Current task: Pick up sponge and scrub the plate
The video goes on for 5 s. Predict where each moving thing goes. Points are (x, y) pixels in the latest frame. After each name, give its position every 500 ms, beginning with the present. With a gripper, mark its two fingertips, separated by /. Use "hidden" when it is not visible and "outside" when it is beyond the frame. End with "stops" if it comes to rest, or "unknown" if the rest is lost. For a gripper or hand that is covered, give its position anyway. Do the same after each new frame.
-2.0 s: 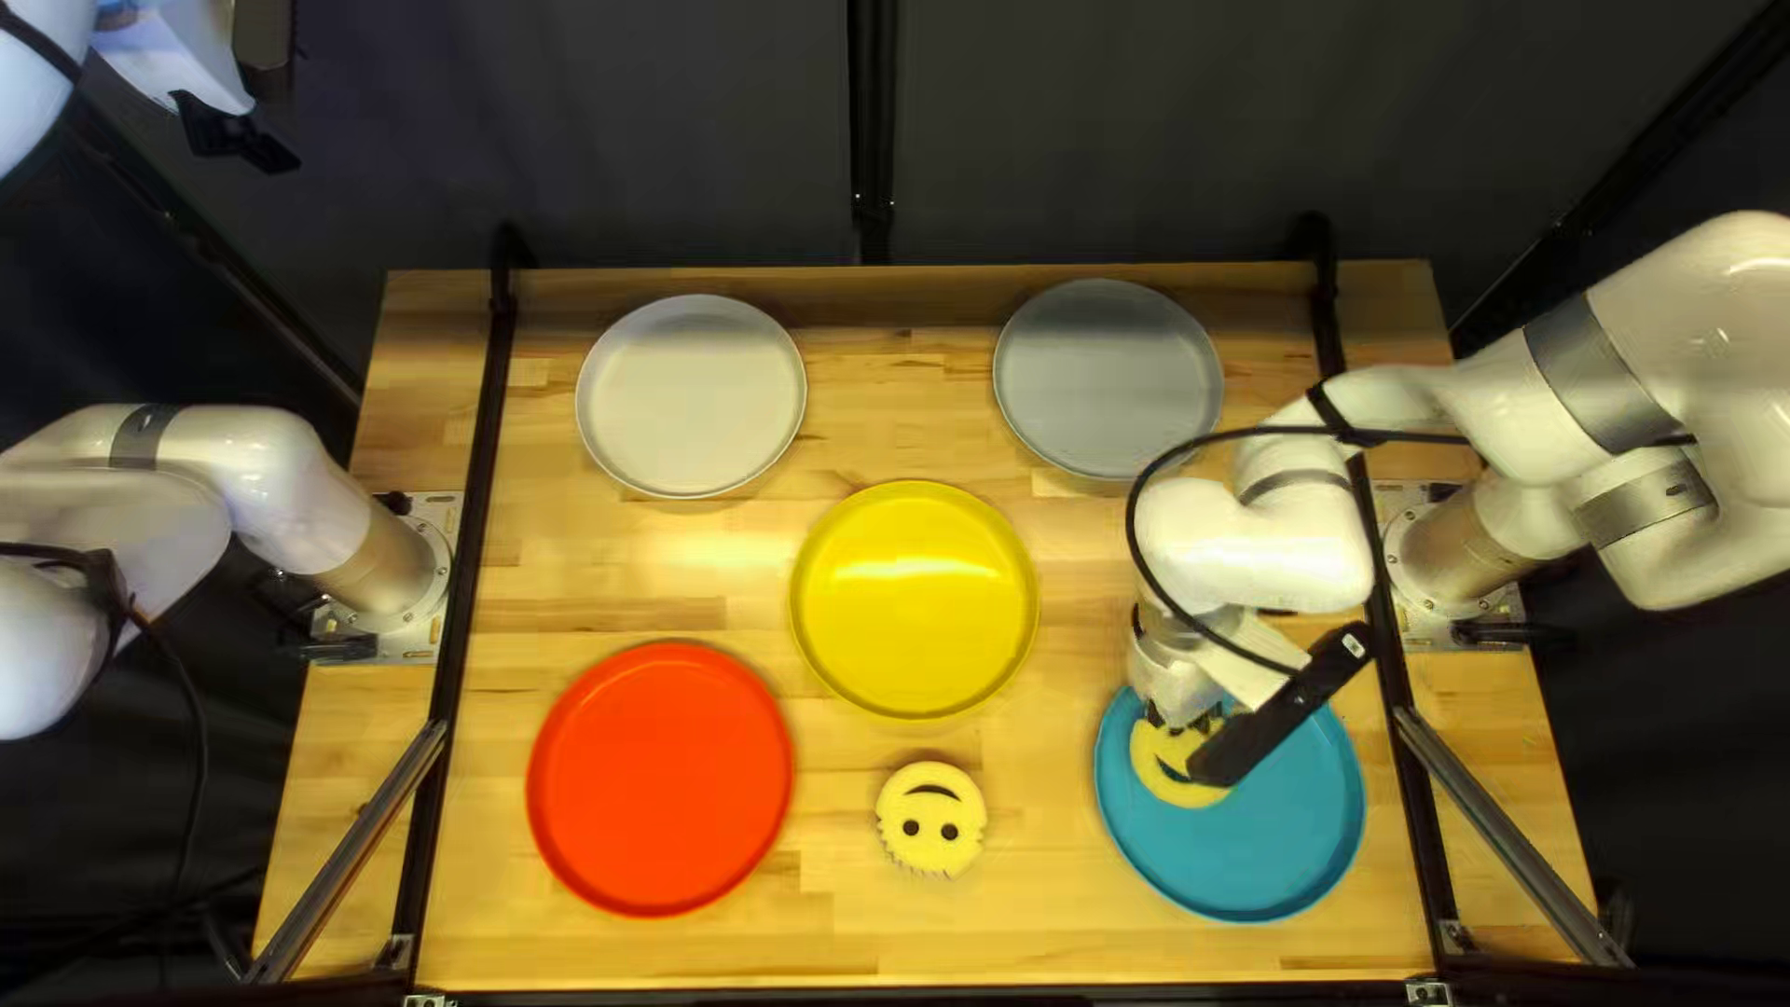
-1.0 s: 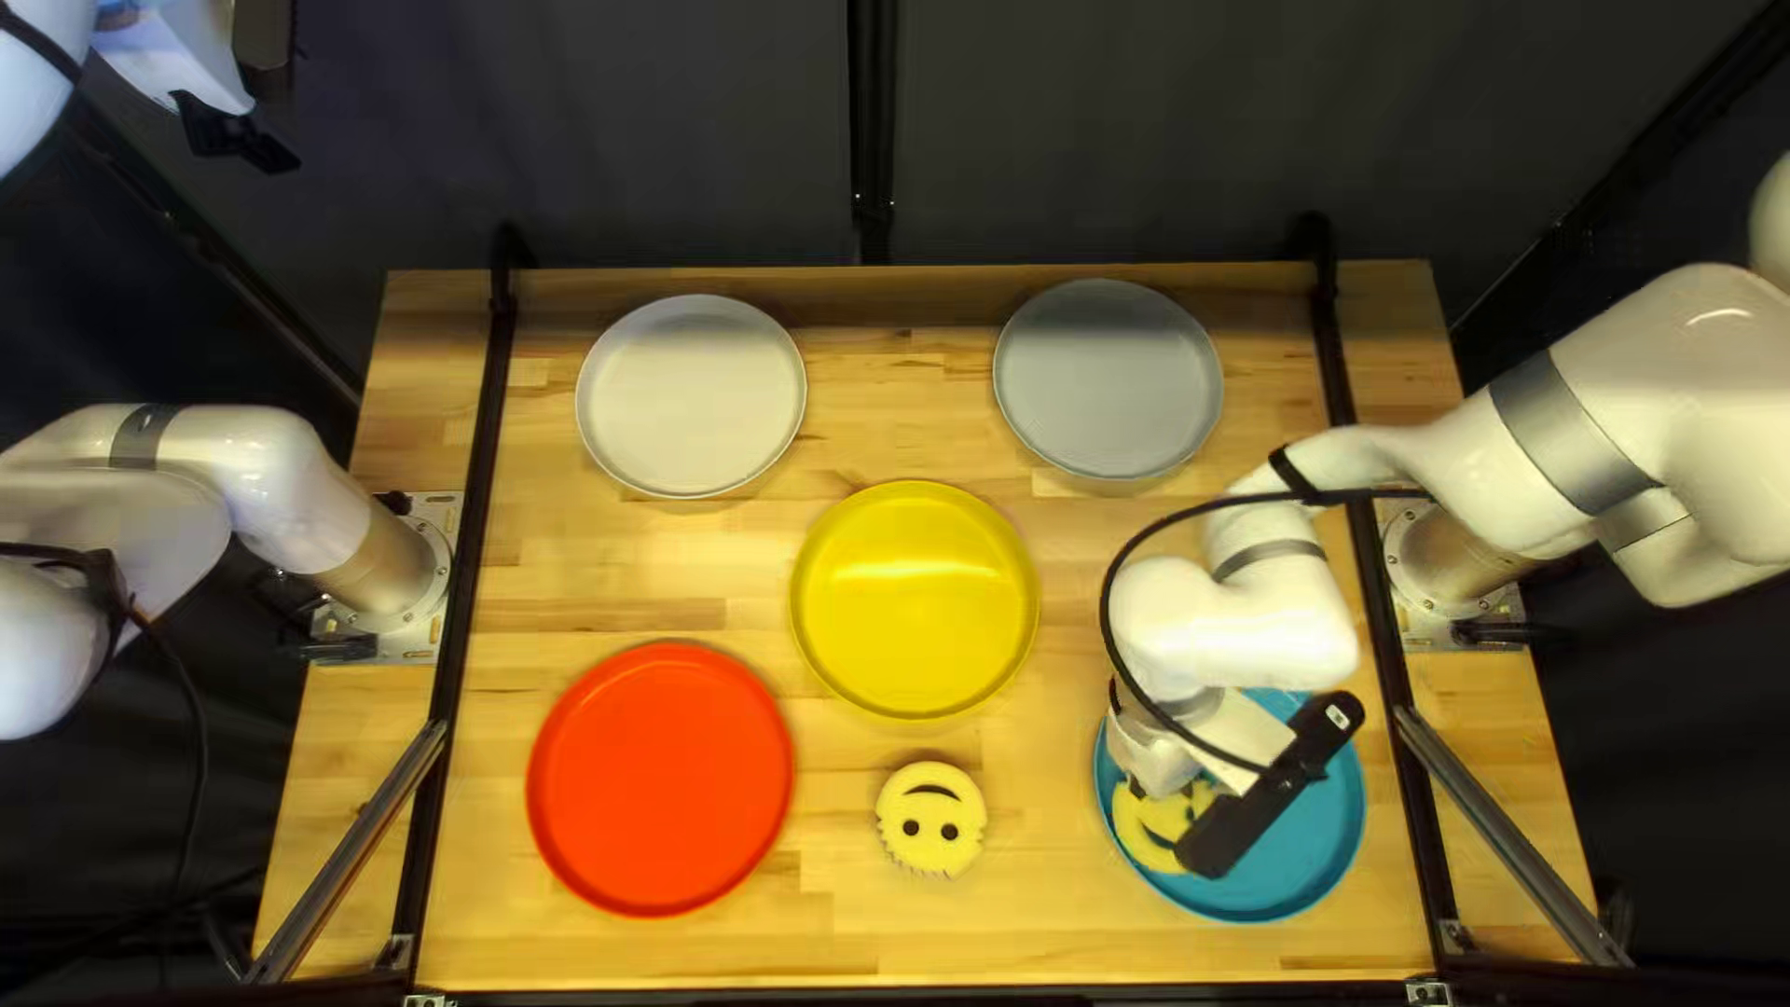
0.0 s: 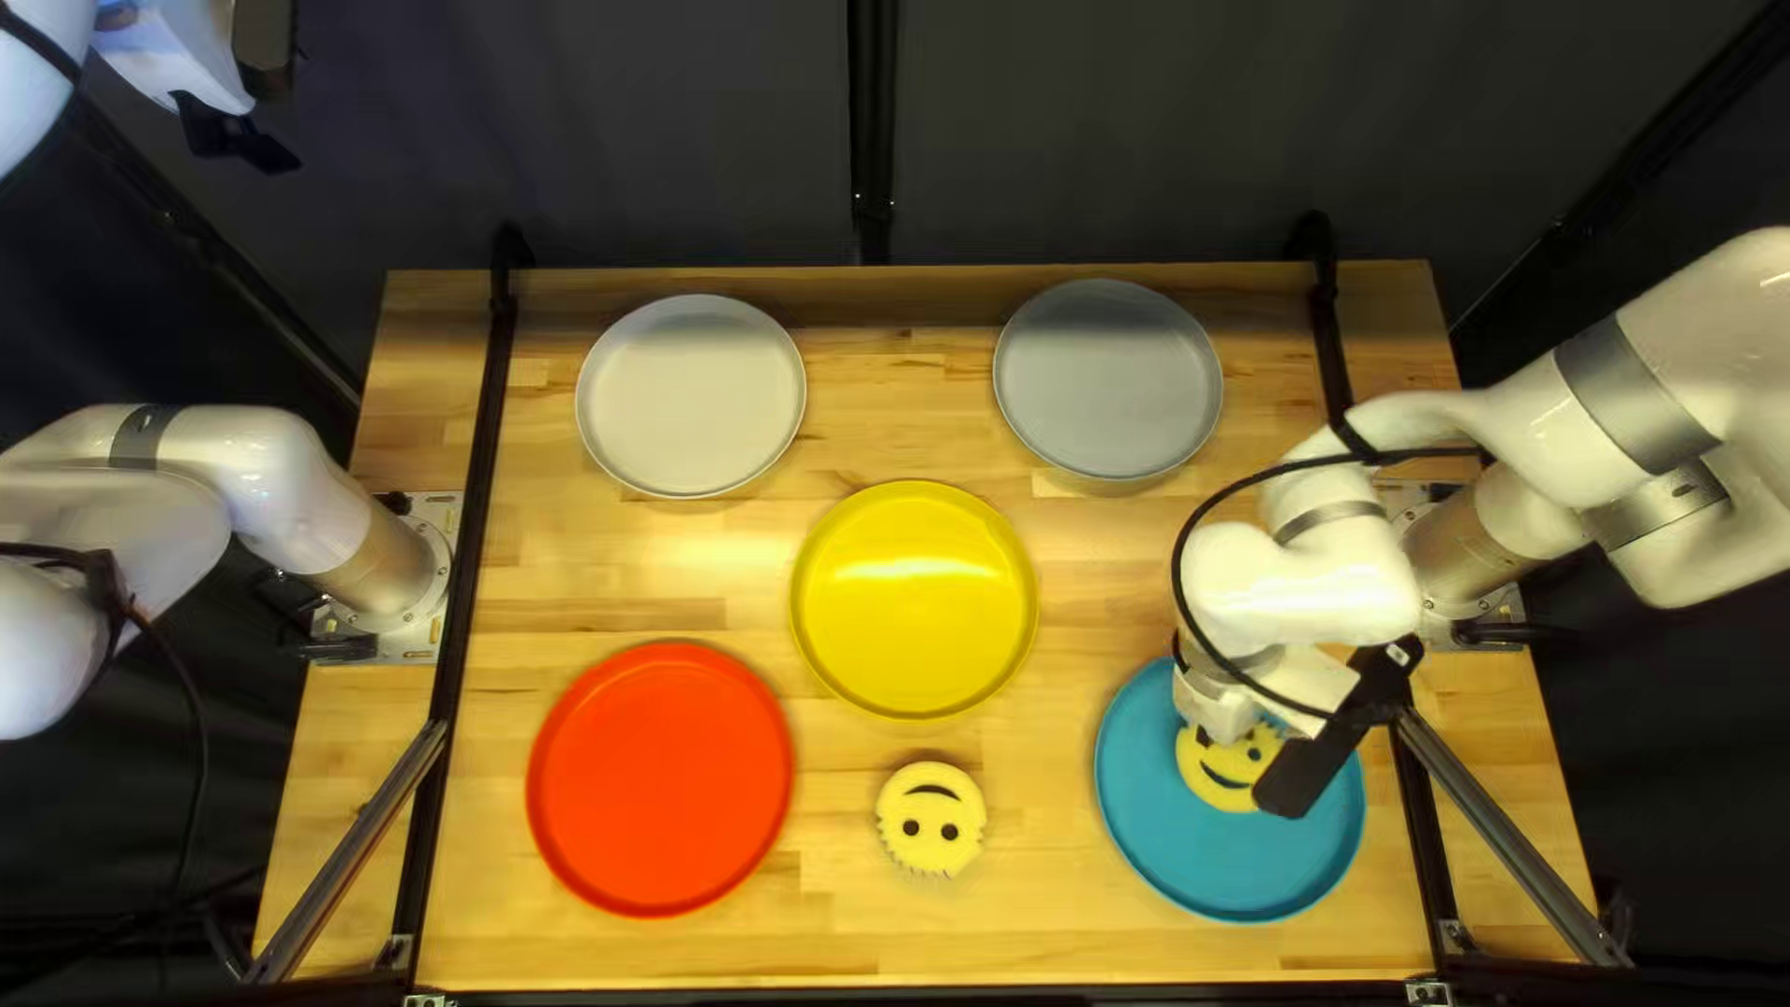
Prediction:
yellow and green smiley sponge: (1231, 761) (1240, 777) (1252, 763) (1264, 750) (1267, 791) (1267, 846) (1243, 822) (1202, 736) (1163, 705) (1156, 707) (1078, 686)
robot's right gripper: (1245, 721)/(1245, 721) (1249, 735)/(1249, 735) (1269, 785)/(1269, 785) (1276, 719)/(1276, 719) (1275, 715)/(1275, 715) (1279, 805)/(1279, 805) (1256, 776)/(1256, 776) (1218, 694)/(1218, 694) (1178, 657)/(1178, 657) (1178, 662)/(1178, 662) (1106, 654)/(1106, 654)

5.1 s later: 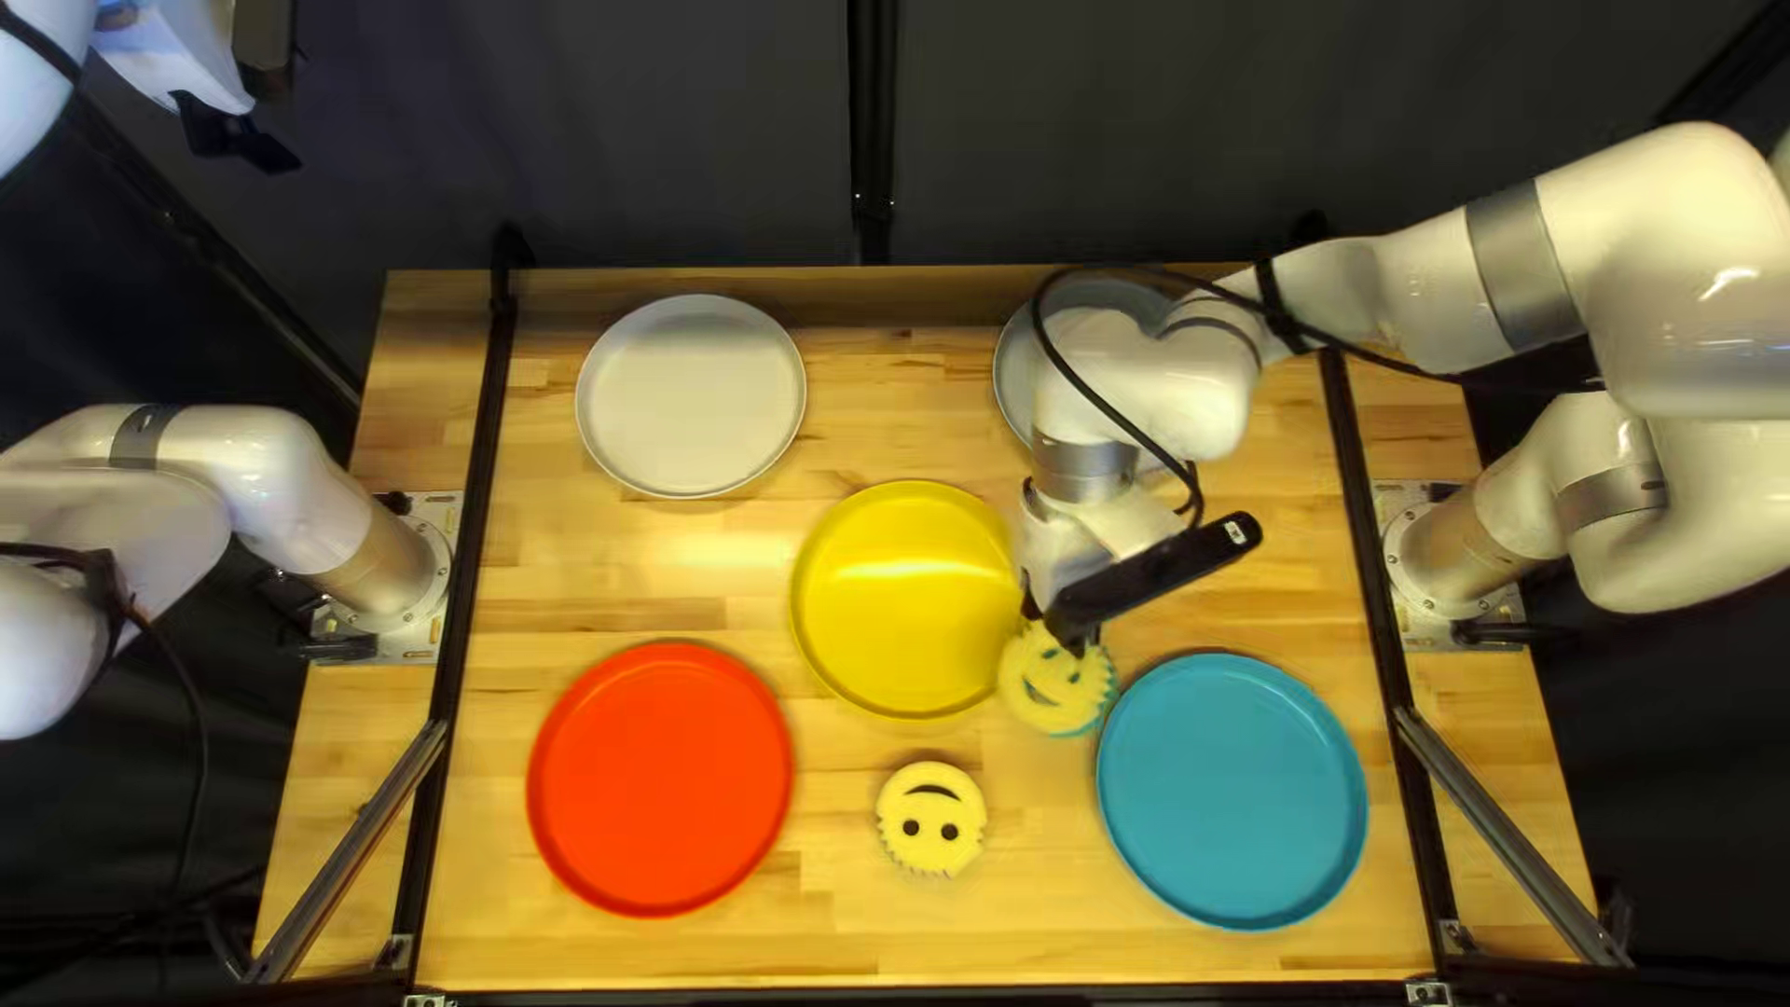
yellow and green smiley sponge: (1054, 680) (976, 635) (982, 646) (988, 656) (967, 669) (923, 660) (881, 652) (916, 648) (975, 644) (955, 627) (895, 606)
robot's right gripper: (1082, 640)/(1082, 640) (1007, 602)/(1007, 602) (1006, 634)/(1006, 634) (1015, 620)/(1015, 620) (996, 635)/(996, 635) (937, 621)/(937, 621) (893, 614)/(893, 614) (941, 612)/(941, 612) (1013, 611)/(1013, 611) (988, 596)/(988, 596) (914, 568)/(914, 568)

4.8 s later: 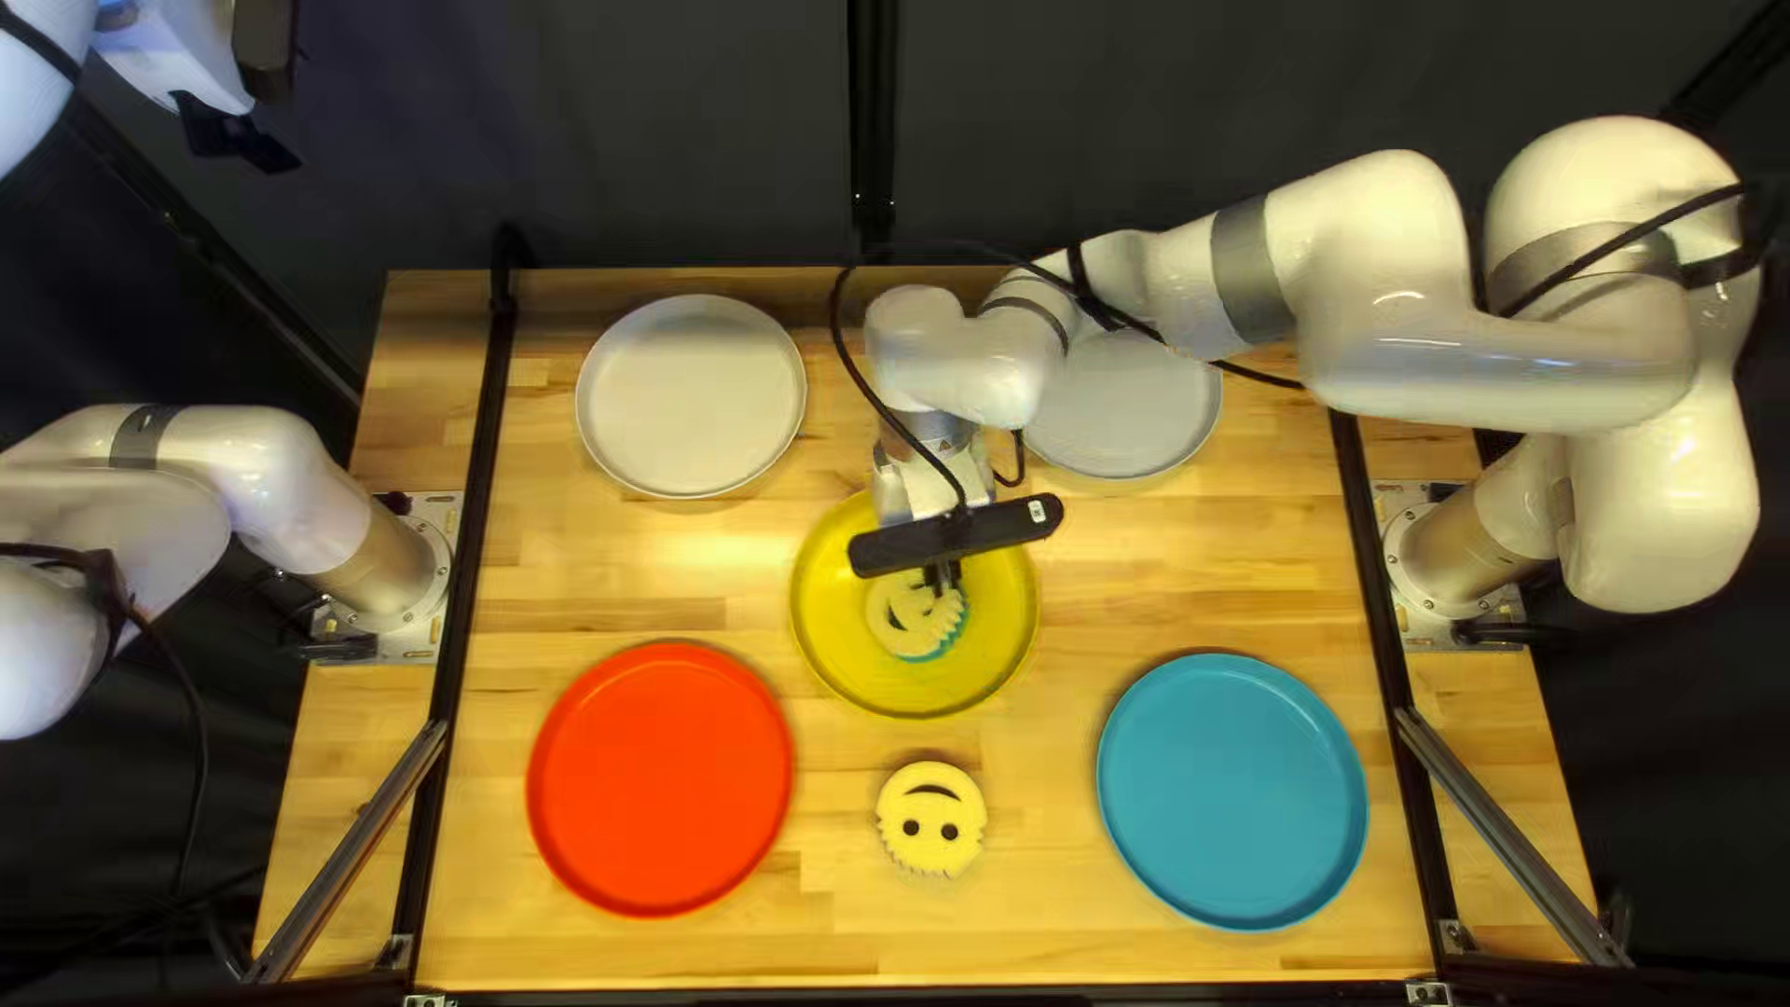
yellow and green smiley sponge: (915, 613) (869, 596) (907, 592) (945, 589) (929, 575) (891, 539) (933, 537) (991, 548) (1065, 539) (1027, 497) (934, 412)
robot's right gripper: (945, 579)/(945, 579) (898, 566)/(898, 566) (968, 576)/(968, 576) (1026, 567)/(1026, 567) (961, 550)/(961, 550) (921, 512)/(921, 512) (969, 514)/(969, 514) (1024, 523)/(1024, 523) (1105, 522)/(1105, 522) (1069, 476)/(1069, 476) (960, 385)/(960, 385)

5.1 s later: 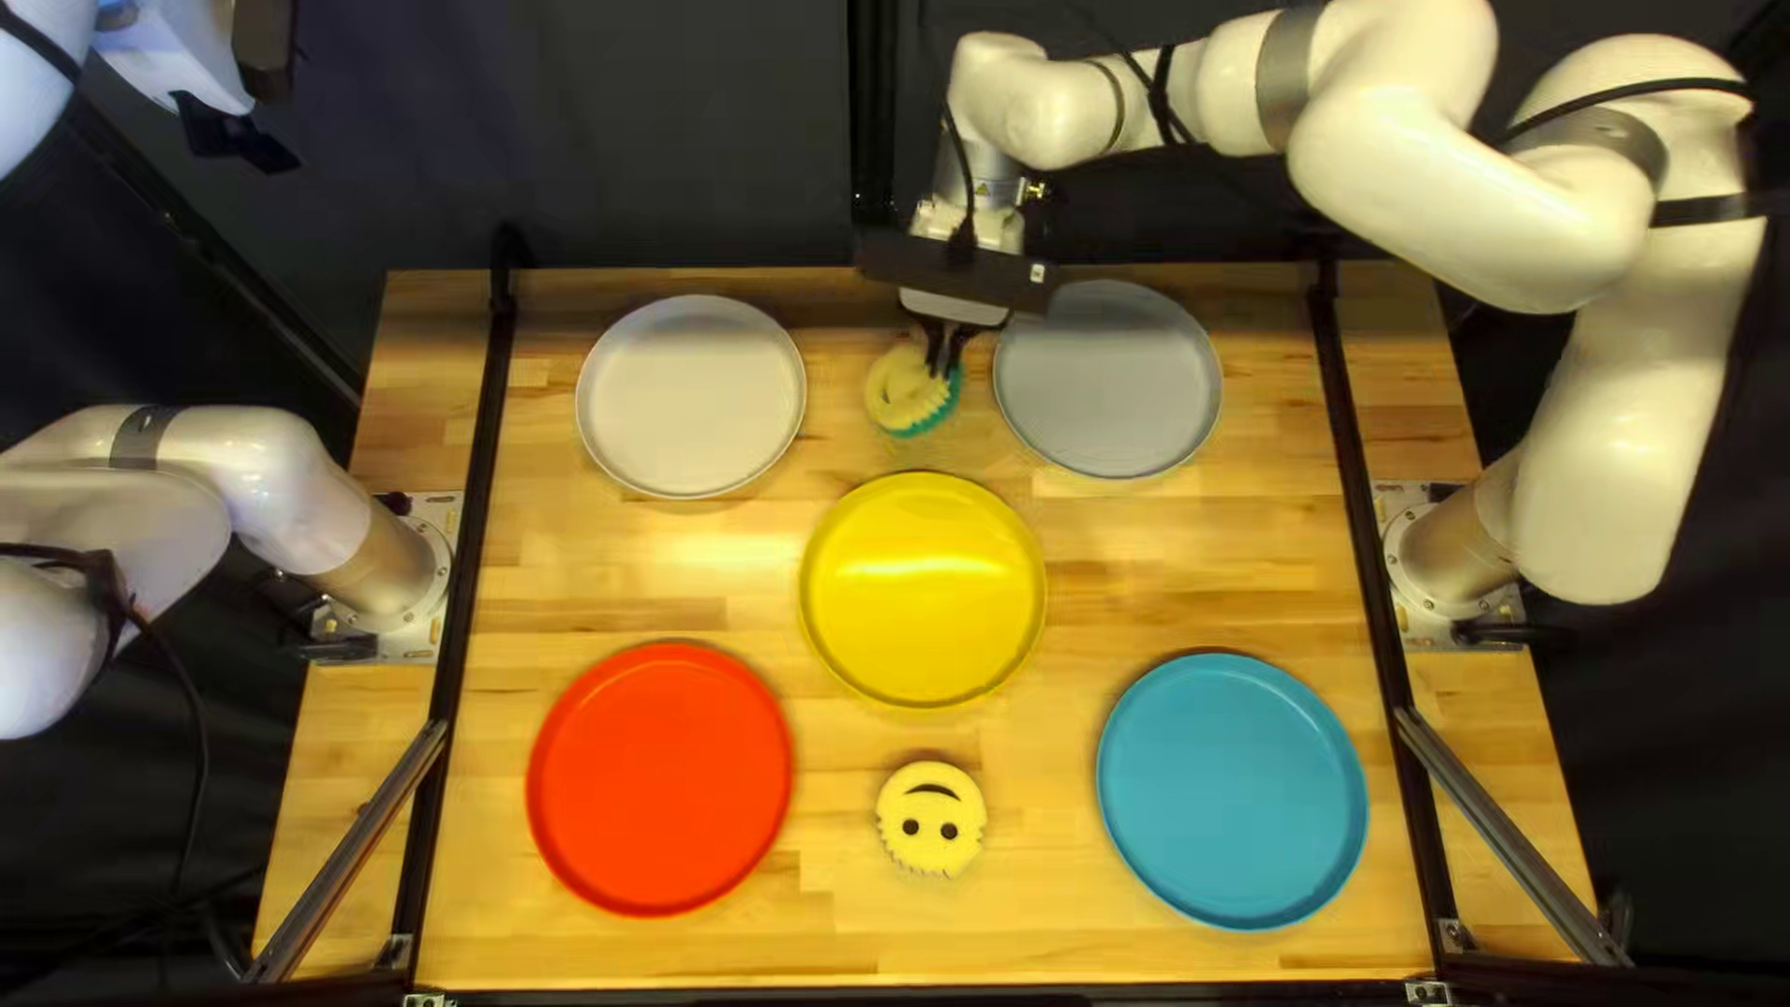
robot's right gripper: (942, 364)/(942, 364) (937, 340)/(937, 340) (980, 349)/(899, 325) (1011, 374)/(922, 348) (1126, 376)/(1035, 335) (1301, 290)/(1221, 241) (1451, 240)/(1387, 172) (1475, 232)/(1410, 164) (1517, 173)/(1467, 104) (1551, 133)/(1511, 61) (1551, 133)/(1511, 61)

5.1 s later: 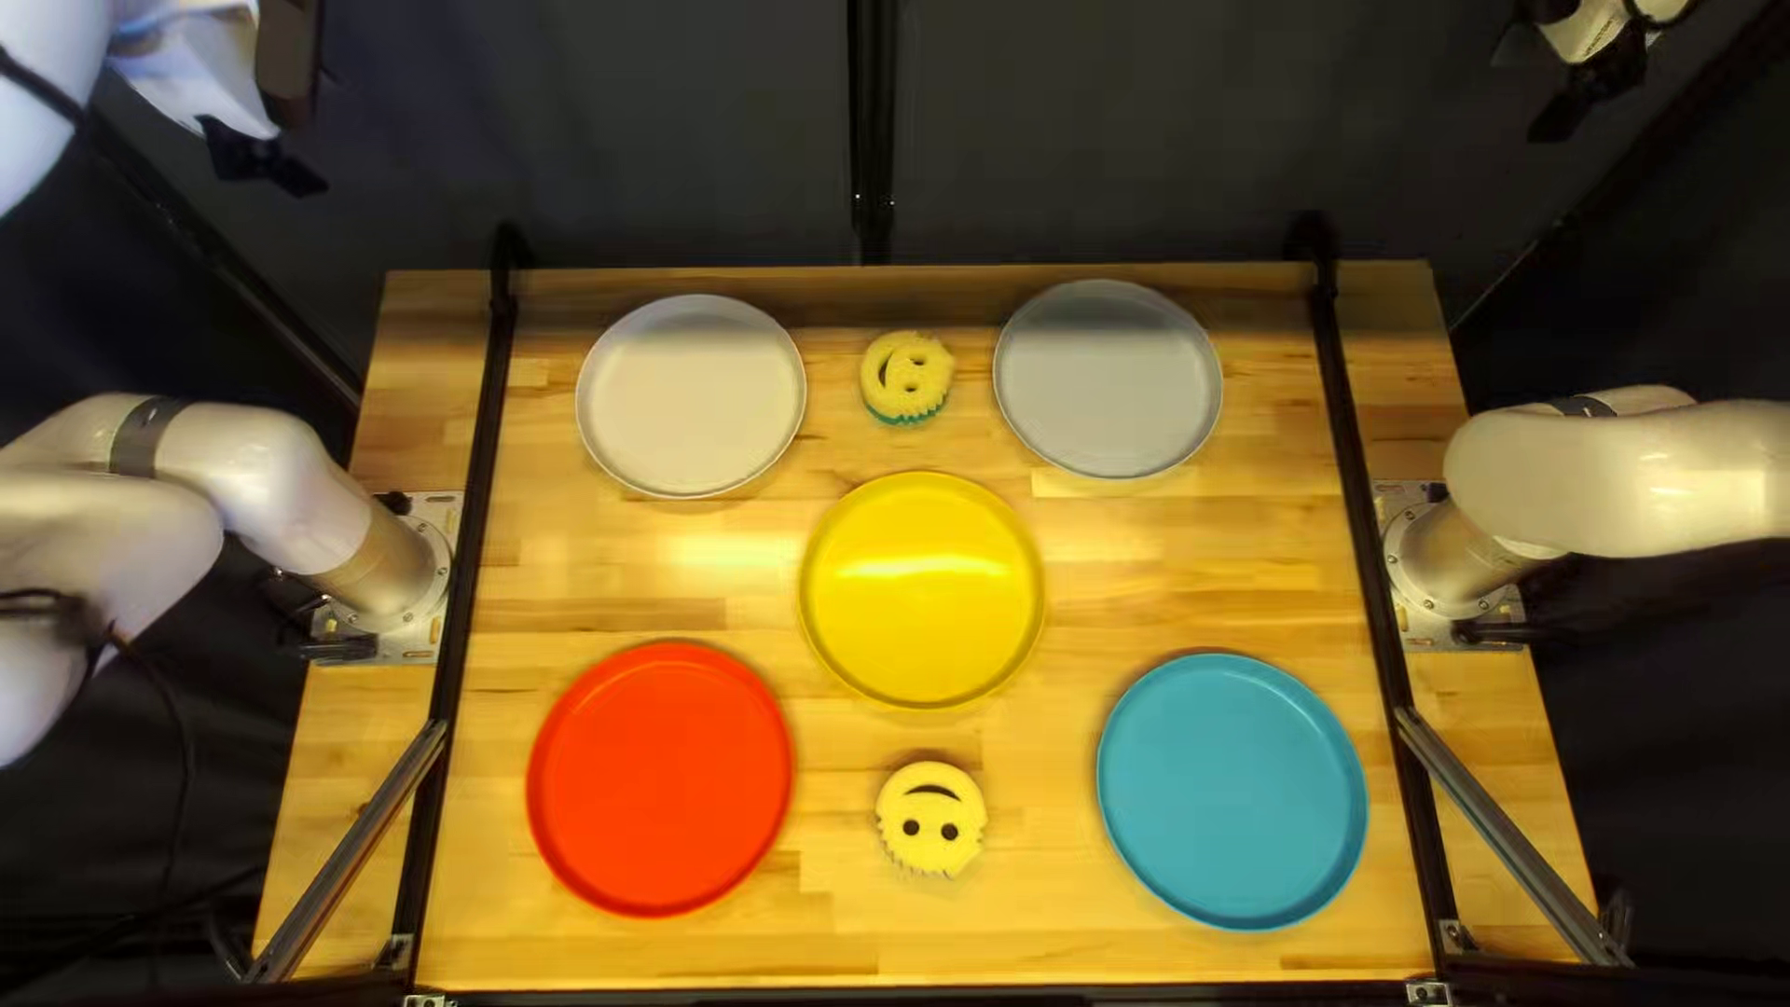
robot's left gripper: (317, 89)/(305, 188) (462, 193)/(430, 295) (612, 258)/(553, 349) (673, 346)/(599, 427) (746, 422)/(675, 502) (831, 576)/(745, 642) (855, 647)/(760, 698) (887, 681)/(794, 733) (900, 737)/(814, 797) (909, 758)/(833, 827) (915, 756)/(840, 826)

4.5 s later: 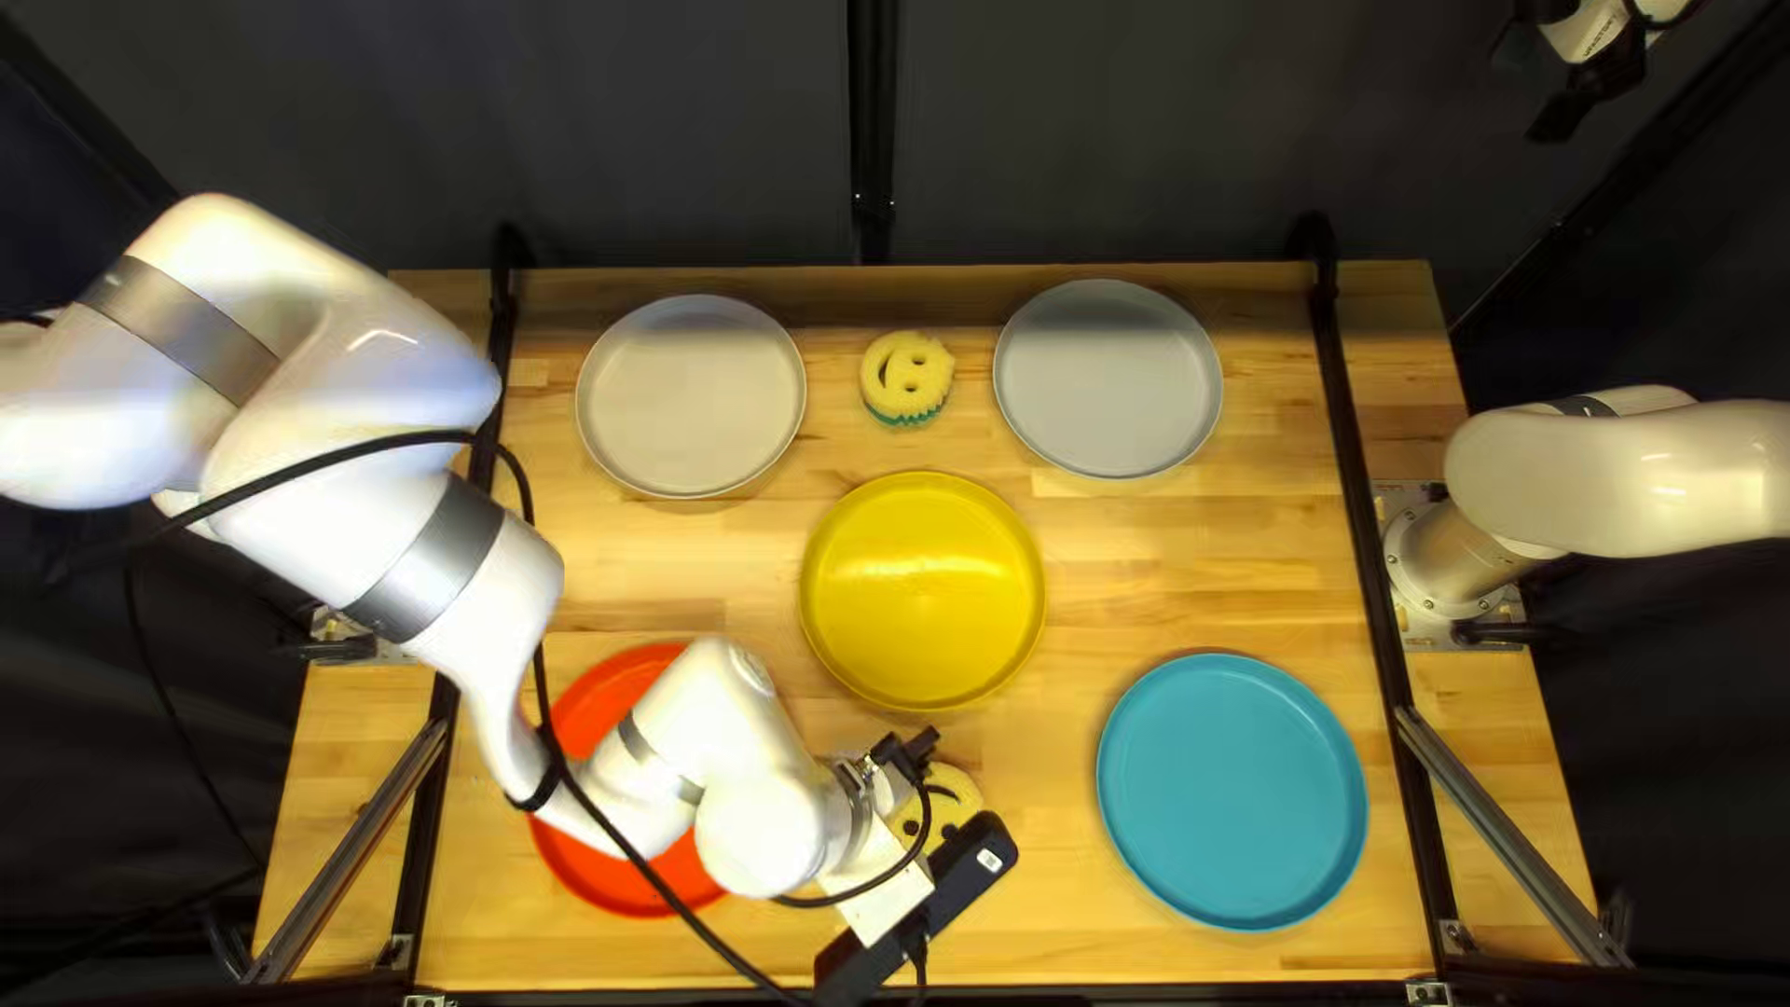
yellow smiley sponge: (931, 817) (931, 817) (931, 817) (931, 817) (931, 817) (931, 817) (931, 817) (930, 815) (914, 797) (868, 785) (802, 787)
robot's left gripper: (910, 758)/(834, 827) (915, 756)/(840, 826) (950, 810)/(874, 875) (943, 803)/(864, 862) (943, 807)/(863, 864) (925, 803)/(849, 864) (928, 795)/(854, 856) (893, 820)/(893, 820) (882, 815)/(882, 815) (841, 798)/(841, 798) (752, 789)/(752, 789)

